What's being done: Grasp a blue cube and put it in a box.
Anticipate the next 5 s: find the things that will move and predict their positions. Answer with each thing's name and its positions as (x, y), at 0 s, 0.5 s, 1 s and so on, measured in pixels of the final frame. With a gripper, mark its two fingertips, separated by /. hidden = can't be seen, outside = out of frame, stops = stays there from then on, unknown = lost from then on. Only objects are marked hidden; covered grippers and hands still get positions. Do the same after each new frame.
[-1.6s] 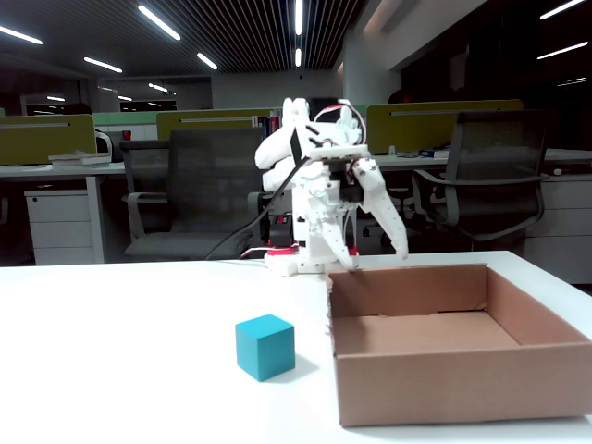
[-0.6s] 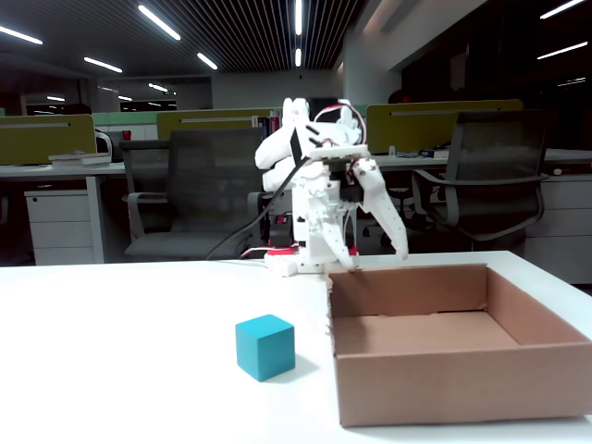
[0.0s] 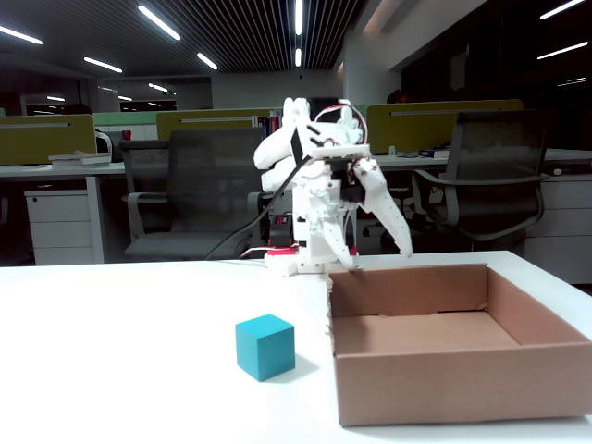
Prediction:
blue cube: (265, 347) (265, 347) (265, 347) (265, 347) (265, 347) (266, 347) (266, 347) (267, 348) (266, 349) (266, 314) (321, 234)
white robot gripper: (352, 268)/(408, 255) (339, 249)/(394, 238) (327, 230)/(381, 220) (302, 226)/(352, 221) (269, 267)/(314, 274) (262, 301)/(307, 316) (262, 315)/(301, 332) (261, 328)/(295, 348) (259, 336)/(290, 358) (258, 302)/(290, 322) (304, 231)/(351, 239)

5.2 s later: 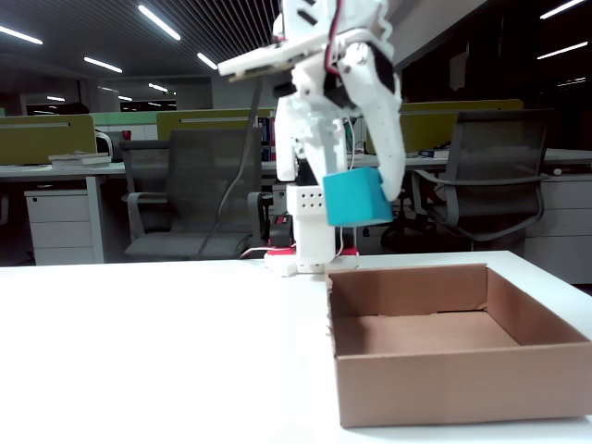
blue cube: (357, 197) (438, 211) (450, 278) (445, 327) stops
white robot gripper: (334, 198)/(391, 200) (406, 217)/(466, 212) (419, 278)/(479, 276) (415, 329)/(473, 327) (410, 324)/(475, 325) (403, 258)/(478, 252) (383, 254)/(448, 249) (362, 249)/(417, 245) (341, 245)/(387, 242) (347, 269)/(386, 267) (350, 268)/(387, 266)

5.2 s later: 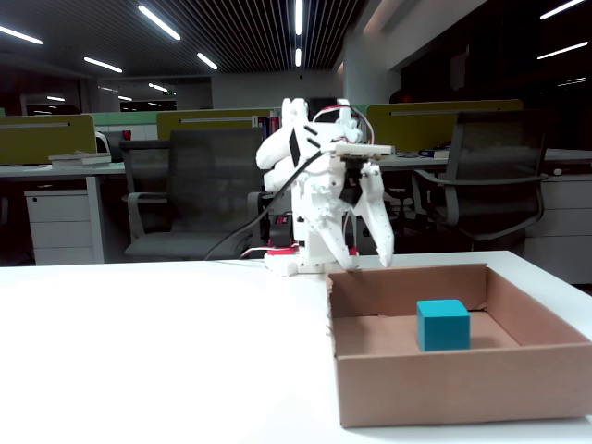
white robot gripper: (350, 268)/(386, 265) (350, 267)/(397, 262) (351, 267)/(399, 261) (351, 267)/(399, 261) (351, 267)/(399, 261) (351, 267)/(399, 261) (351, 267)/(399, 261) (351, 267)/(399, 261) (351, 267)/(399, 261) (351, 267)/(399, 261) (356, 267)/(404, 260)

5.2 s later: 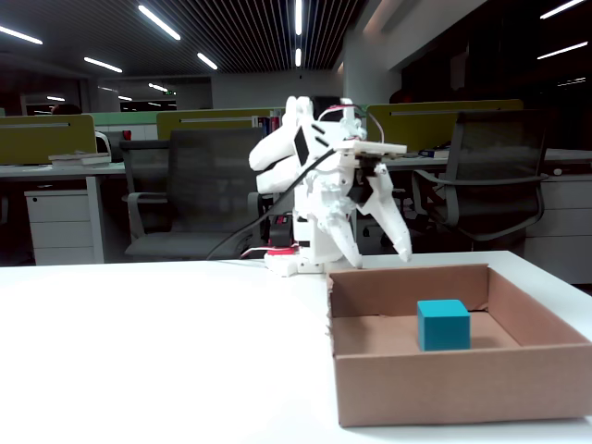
white robot gripper: (359, 266)/(407, 260) (373, 267)/(421, 258) (359, 262)/(415, 253) (350, 262)/(408, 252) (349, 264)/(409, 252) (349, 266)/(408, 253) (348, 267)/(407, 255) (348, 269)/(406, 257) (358, 270)/(415, 257) (370, 268)/(424, 254) (378, 266)/(430, 252)

